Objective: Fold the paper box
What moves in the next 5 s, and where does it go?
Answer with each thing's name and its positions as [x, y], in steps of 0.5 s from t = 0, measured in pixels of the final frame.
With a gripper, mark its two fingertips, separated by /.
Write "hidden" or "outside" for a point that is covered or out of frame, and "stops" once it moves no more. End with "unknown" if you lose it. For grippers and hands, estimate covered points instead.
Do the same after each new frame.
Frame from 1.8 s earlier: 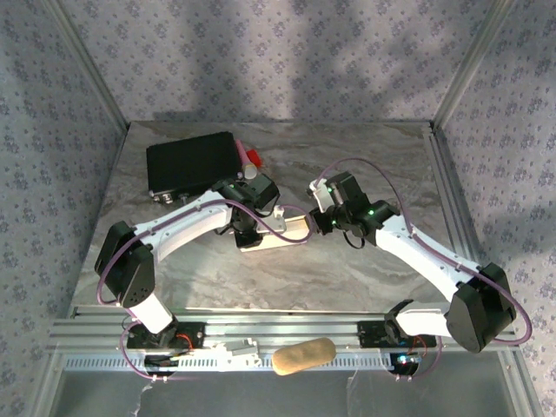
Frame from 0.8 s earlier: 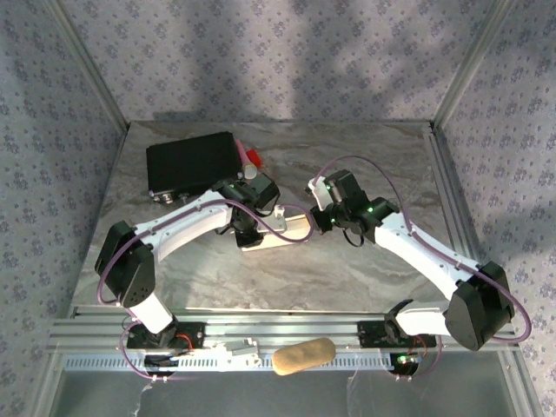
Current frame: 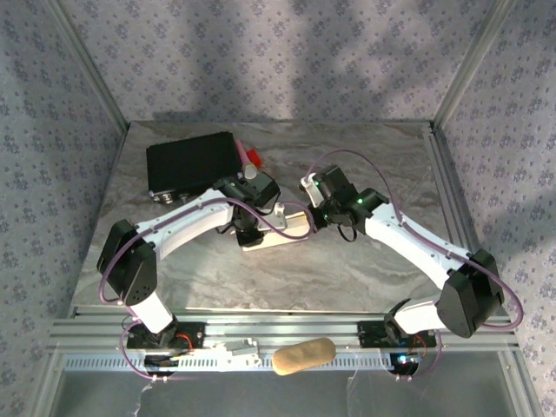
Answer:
robot's left gripper: [252, 233]/[254, 241] [252, 232]/[255, 241] [254, 232]/[258, 242] [256, 232]/[260, 244] [257, 230]/[262, 245] [259, 227]/[265, 242] [261, 228]/[268, 244] [261, 224]/[270, 244] [264, 229]/[271, 243] stops

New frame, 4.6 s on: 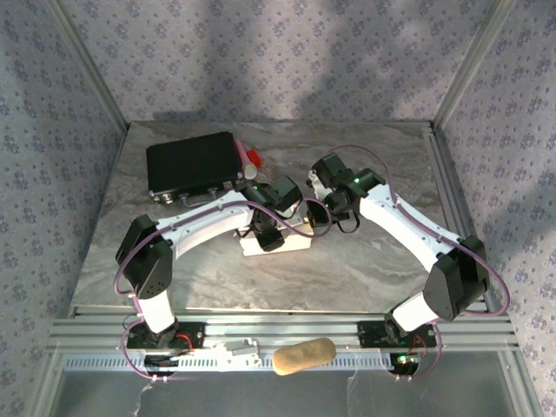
robot's left gripper: [265, 229]/[272, 243] [266, 228]/[273, 242] [266, 228]/[272, 240] [264, 225]/[271, 238] [256, 209]/[270, 227] [215, 226]/[230, 233] [222, 231]/[233, 235] [231, 231]/[232, 232] [236, 228]/[236, 228] stops

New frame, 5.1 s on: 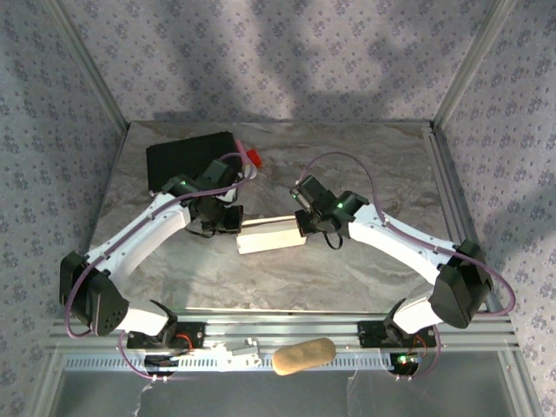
robot's right gripper: [308, 220]/[308, 220] [307, 220]/[308, 220] [307, 219]/[308, 219] [306, 225]/[311, 223] [305, 224]/[323, 223] [310, 217]/[321, 238] [307, 216]/[310, 234] [309, 216]/[310, 227] [310, 215]/[311, 226] [308, 213]/[309, 222] [306, 211]/[307, 219]

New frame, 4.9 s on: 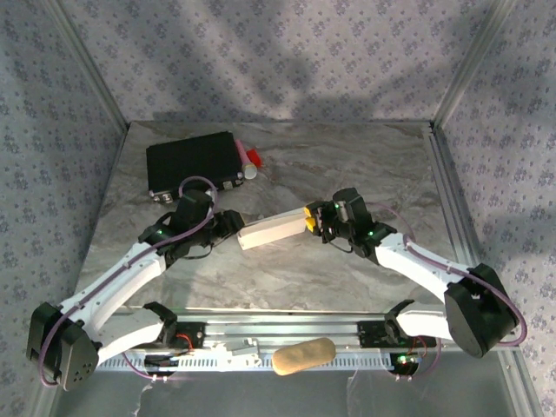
robot's left gripper: [230, 230]/[241, 222] [233, 227]/[240, 220] [233, 232]/[238, 227] [227, 231]/[239, 224] [233, 220]/[250, 234] [237, 223]/[246, 234] [241, 226]/[243, 229] [234, 222]/[252, 233] [226, 225]/[238, 219] [234, 228]/[241, 222] [236, 223]/[239, 221]
robot's right gripper: [306, 211]/[307, 219] [305, 210]/[307, 218] [305, 210]/[306, 217] [303, 207]/[304, 214] [303, 207]/[304, 213] [303, 206]/[304, 212] stops

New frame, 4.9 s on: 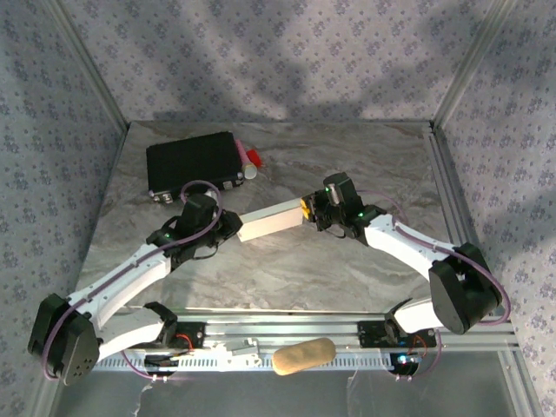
cream paper box: [270, 219] [269, 215] [268, 213] [268, 213] [269, 215] [272, 228] [280, 230] [291, 227] stops
robot's left gripper: [236, 225]/[240, 222] [235, 218]/[236, 218] [235, 216]/[235, 216] [235, 215]/[235, 215] [236, 220]/[236, 220] [226, 243]/[234, 238] [239, 239]/[248, 231] [255, 221]/[270, 213] [182, 197]/[215, 190] [145, 232]/[177, 226] [159, 205]/[190, 204]
robot's right gripper: [303, 204]/[304, 209] [304, 200]/[306, 208] [305, 196]/[310, 206] [298, 198]/[300, 202] [313, 193]/[318, 201] [323, 199]/[333, 208] [305, 219]/[320, 226] [319, 213]/[347, 223] [379, 203]/[414, 215] [386, 216]/[418, 224] [377, 205]/[408, 209]

